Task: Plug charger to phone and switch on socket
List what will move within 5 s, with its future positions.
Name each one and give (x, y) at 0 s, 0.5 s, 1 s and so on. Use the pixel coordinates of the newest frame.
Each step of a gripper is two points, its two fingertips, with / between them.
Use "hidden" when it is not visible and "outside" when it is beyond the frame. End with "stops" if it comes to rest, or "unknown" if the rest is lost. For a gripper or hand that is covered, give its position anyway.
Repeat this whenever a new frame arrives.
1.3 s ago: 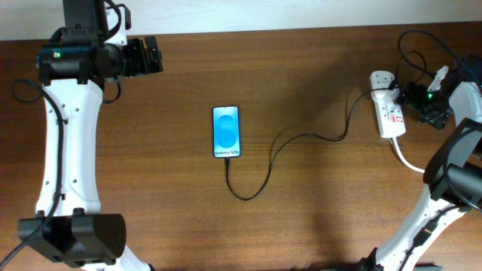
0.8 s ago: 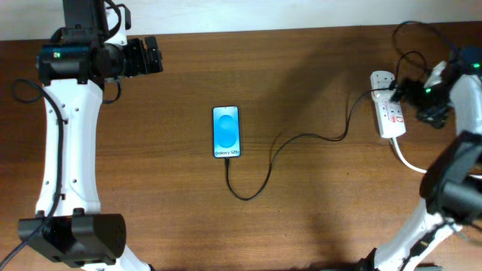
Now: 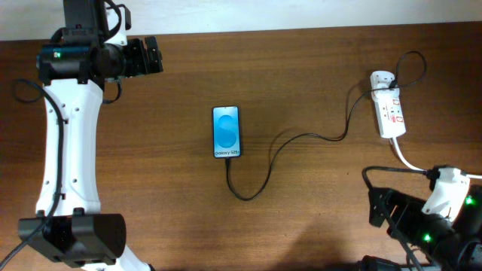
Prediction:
robot's left gripper: (121, 65)/(160, 57) (121, 65)/(160, 57) (121, 65)/(160, 57) (121, 65)/(160, 57) (121, 66)/(160, 57) (121, 66)/(160, 57) (121, 66)/(160, 57) (121, 65)/(160, 57) (121, 66)/(160, 58) (95, 153)/(140, 143) (95, 202)/(141, 191)
robot's right gripper: (372, 188)/(415, 202) (366, 196)/(408, 210) (348, 210)/(390, 206) (331, 206)/(370, 190) (327, 169)/(369, 152) (328, 164)/(369, 152) (334, 165)/(374, 160) stops

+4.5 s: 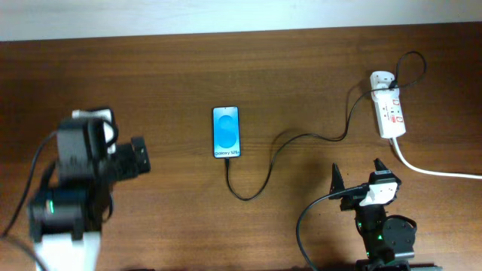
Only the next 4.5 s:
robot's left gripper: (94, 158)/(139, 147) (95, 201)/(140, 189) (106, 179)/(153, 177) (114, 162)/(160, 164) (116, 165)/(160, 165) (118, 175)/(159, 171) stops

